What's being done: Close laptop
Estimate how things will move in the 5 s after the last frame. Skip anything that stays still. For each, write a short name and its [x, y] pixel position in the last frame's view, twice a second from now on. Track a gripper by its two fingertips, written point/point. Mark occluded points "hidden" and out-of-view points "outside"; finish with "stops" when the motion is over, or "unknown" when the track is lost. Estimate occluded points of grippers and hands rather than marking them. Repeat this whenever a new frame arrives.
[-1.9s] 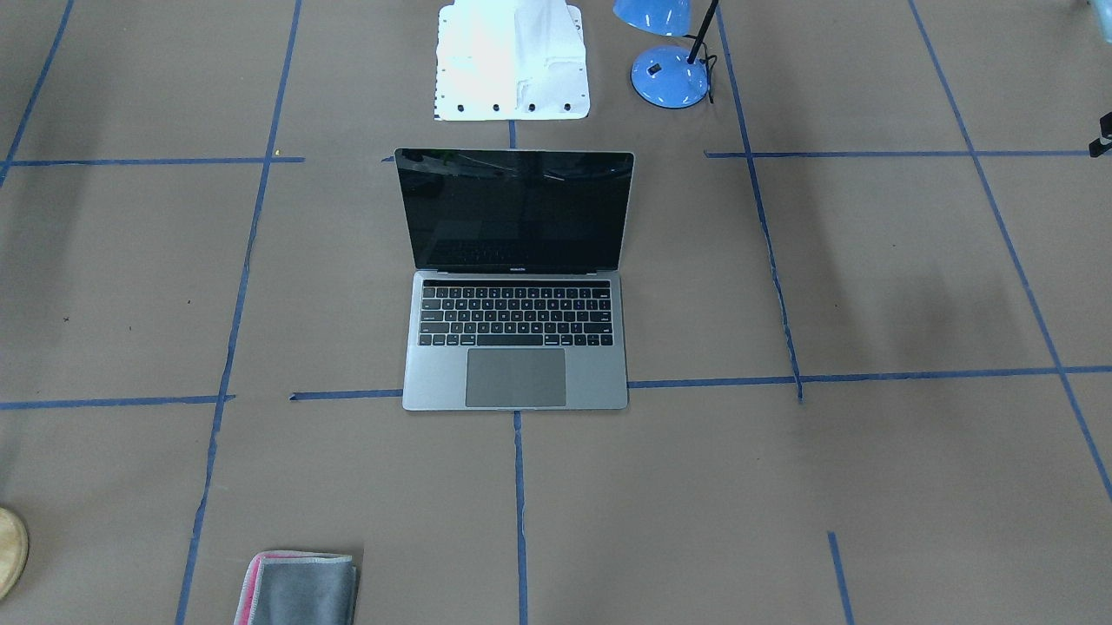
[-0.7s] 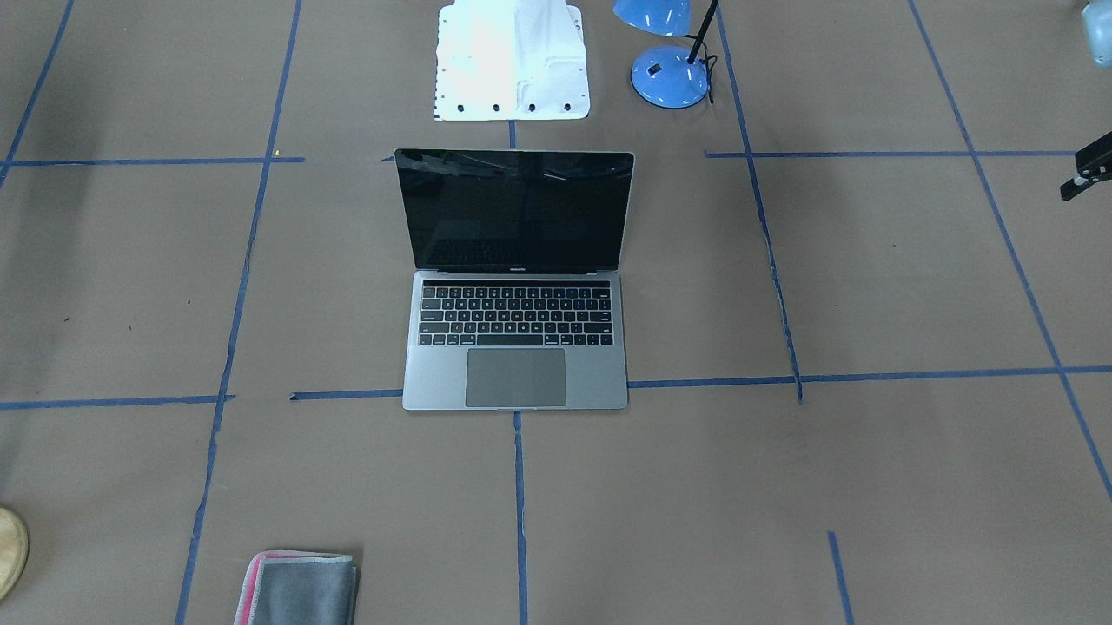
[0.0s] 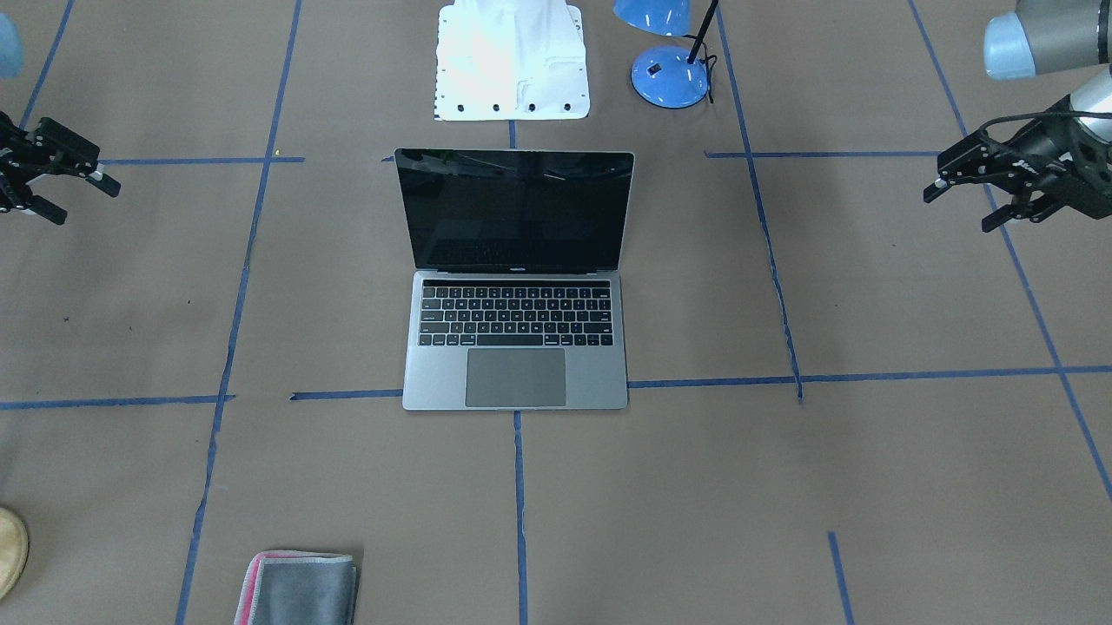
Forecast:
silver laptop: [516, 279] [516, 279] [516, 279] [516, 279] [516, 279] [516, 279] [516, 281] [516, 288] [516, 295] [516, 308] [516, 320]
robot's left gripper: [993, 215]/[935, 190] [860, 192]/[815, 165] [741, 191]/[698, 164] [660, 174]/[619, 146] [615, 162]/[595, 147] [591, 155]/[591, 154] [598, 176]/[598, 176] [602, 190]/[602, 190] [604, 192]/[603, 192] [603, 203]/[603, 203] [607, 242]/[606, 242]
robot's right gripper: [97, 210]/[44, 239] [238, 165]/[192, 195] [327, 125]/[285, 156] [385, 118]/[352, 145] [438, 132]/[429, 138] [440, 141]/[440, 141] [438, 147]/[438, 147] [433, 161]/[433, 161] [439, 193]/[439, 193] [432, 224]/[432, 224] [426, 253]/[426, 253]

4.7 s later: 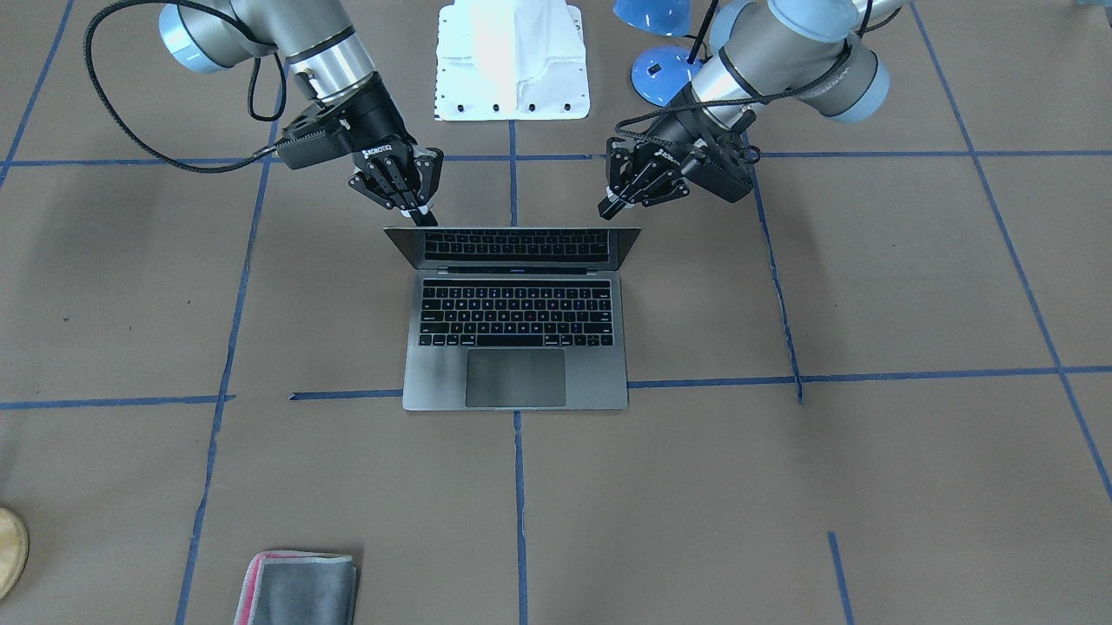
silver laptop: [516, 314] [516, 324] [516, 333] stops
robot's left gripper: [602, 216]/[602, 215] [609, 263]/[609, 263] [612, 306]/[611, 306] [617, 340]/[615, 340] [659, 329]/[616, 326] [754, 274]/[693, 272] [929, 222]/[856, 215] outside/[1068, 187] outside outside outside
robot's right gripper: [428, 235]/[428, 235] [429, 272]/[429, 272] [424, 313]/[424, 313] [426, 347]/[425, 347] [422, 338]/[378, 334] [350, 302]/[280, 303] [185, 301]/[106, 314] outside outside outside outside

